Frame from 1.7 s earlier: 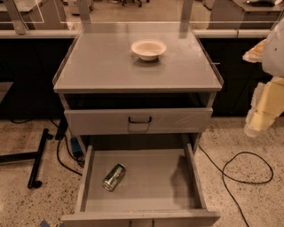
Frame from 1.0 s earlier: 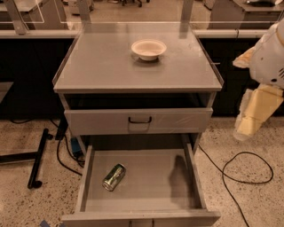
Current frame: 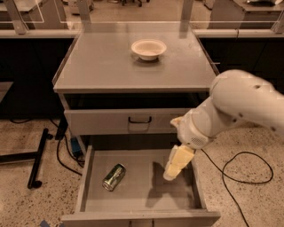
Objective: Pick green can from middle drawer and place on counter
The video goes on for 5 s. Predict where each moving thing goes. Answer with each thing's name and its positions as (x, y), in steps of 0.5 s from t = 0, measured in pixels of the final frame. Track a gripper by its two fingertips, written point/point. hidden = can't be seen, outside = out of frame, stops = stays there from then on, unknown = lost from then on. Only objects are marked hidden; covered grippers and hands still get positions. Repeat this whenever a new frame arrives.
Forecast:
robot gripper: (167, 178)/(171, 122) (139, 188)/(149, 139) (127, 188)/(139, 143) (124, 183)/(135, 141) (120, 178)/(131, 138) (118, 178)/(127, 141) (117, 180)/(124, 145) (116, 184)/(122, 149) (114, 188)/(120, 154) (113, 190)/(117, 159) (111, 187)/(113, 165)

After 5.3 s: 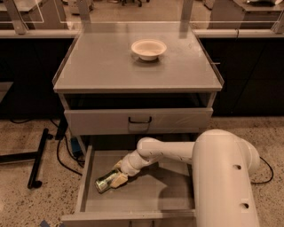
green can: (109, 181) (110, 181) (115, 180) (124, 175) (135, 166) (145, 150) (154, 125) (156, 120) (158, 106) (164, 83) (169, 61)
robot gripper: (111, 186)/(113, 168) (114, 185)/(115, 168) (120, 184)/(121, 167) (129, 179)/(131, 162) (140, 172)/(143, 153) (150, 157)/(154, 135) (161, 134)/(164, 108) (162, 129)/(165, 103) (165, 113)/(167, 86) (171, 92)/(172, 63) (176, 70)/(176, 39)

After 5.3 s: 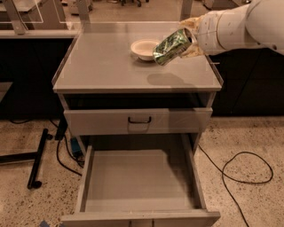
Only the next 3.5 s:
green can: (173, 47) (170, 46) (165, 48) (159, 52) (155, 55) (154, 58) (155, 61) (153, 59)
robot gripper: (180, 55)/(179, 24) (178, 54)/(173, 24) (174, 54)/(164, 26) (169, 56)/(156, 32) (166, 58)/(151, 36) (165, 60)/(148, 40) (165, 61)/(147, 42) (164, 59)/(145, 41)

